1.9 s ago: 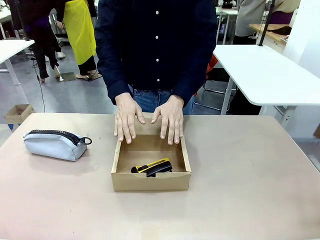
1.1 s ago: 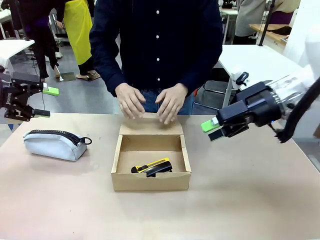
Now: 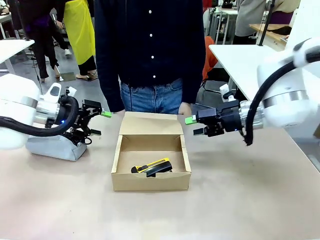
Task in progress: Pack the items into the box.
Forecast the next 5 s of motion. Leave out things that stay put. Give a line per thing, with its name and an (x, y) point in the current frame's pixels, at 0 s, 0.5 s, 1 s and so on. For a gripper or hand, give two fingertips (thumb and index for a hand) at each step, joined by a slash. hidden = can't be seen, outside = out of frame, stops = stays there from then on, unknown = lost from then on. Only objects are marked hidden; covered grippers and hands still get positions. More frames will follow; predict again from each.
brown cardboard box with hinged lid: (151, 154) (151, 154) (151, 154) (151, 154) (151, 148) (151, 141) (151, 140) (151, 140) (151, 142) (151, 149) (151, 153)
hand on the right: (179, 113)/(183, 118) (182, 115)/(186, 119) (185, 114)/(188, 119) (188, 113)/(191, 119) outside outside outside outside outside (190, 113)/(194, 118) (190, 114)/(194, 119)
robot's left gripper: (111, 117)/(102, 133) (114, 114)/(105, 130) (128, 119)/(121, 135) (133, 120)/(128, 136) (134, 117)/(131, 135) (136, 107)/(134, 125) (134, 109)/(133, 126) (134, 109)/(133, 126) (136, 112)/(136, 123) (130, 121)/(132, 123) (126, 130)/(130, 128)
robot's right gripper: (192, 134)/(185, 122) (191, 134)/(184, 122) (188, 127)/(182, 113) (178, 134)/(171, 121) (170, 129)/(166, 114) (172, 122)/(170, 107) (174, 121)/(173, 107) (174, 121)/(173, 107) (172, 112)/(171, 107) (175, 117)/(176, 117) (177, 123)/(176, 125)

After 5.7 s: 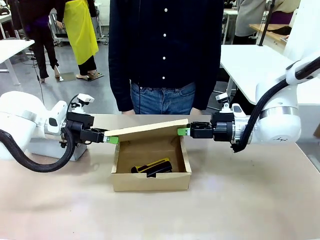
brown cardboard box with hinged lid: (150, 157) (151, 161) (151, 163) (151, 163) (151, 163) (151, 163) (151, 163) (151, 163) (151, 163) (151, 163) (158, 155)
hand on the left: (134, 115)/(131, 119) (134, 115)/(131, 119) (134, 115)/(130, 119) (133, 114)/(130, 119) (133, 114)/(130, 119) (132, 114)/(129, 119) (131, 114)/(129, 119) (131, 114)/(129, 119) (131, 114)/(129, 119) (129, 109)/(128, 115) (148, 107)/(151, 113)
hand on the right: (190, 115)/(194, 119) (190, 115)/(194, 119) (190, 115)/(194, 119) (190, 115)/(194, 119) (191, 115)/(194, 119) (191, 115)/(195, 119) (191, 115)/(195, 119) (191, 115)/(195, 119) (192, 115)/(195, 119) (188, 106)/(185, 111) (194, 119)/(192, 132)
robot's left gripper: (120, 142)/(126, 138) (111, 140)/(119, 133) (99, 131)/(106, 124) (123, 143)/(125, 133) (130, 162)/(133, 147) (129, 160)/(132, 144) (114, 133)/(119, 120) (60, 110)/(66, 115) (53, 111)/(59, 117) stops
robot's right gripper: (179, 127)/(177, 131) (192, 125)/(192, 128) (205, 117)/(206, 119) (176, 131)/(177, 139) (173, 144)/(175, 157) (171, 140)/(172, 154) (190, 118)/(189, 126) (243, 113)/(244, 106) (266, 113)/(267, 105) (261, 113)/(263, 105) (261, 113)/(263, 105)

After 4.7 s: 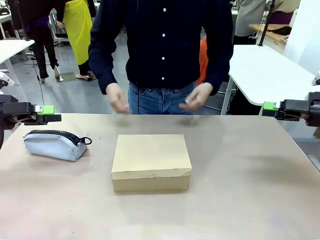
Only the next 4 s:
brown cardboard box with hinged lid: (151, 163) (162, 150) (163, 145) stops
hand on the left: (127, 106)/(127, 113) (162, 108)/(167, 114) (160, 110)/(161, 117) (148, 112)/(142, 120) (140, 115)/(132, 122) (138, 116)/(135, 122) (137, 119)/(135, 124) (133, 107)/(128, 111) outside
hand on the right: (186, 101)/(180, 106) (199, 131)/(199, 149) (193, 129)/(199, 147) (181, 119)/(194, 133) (176, 114)/(189, 126) (180, 118)/(185, 128) (181, 119)/(184, 128) (174, 104)/(178, 109) (179, 110)/(183, 114)

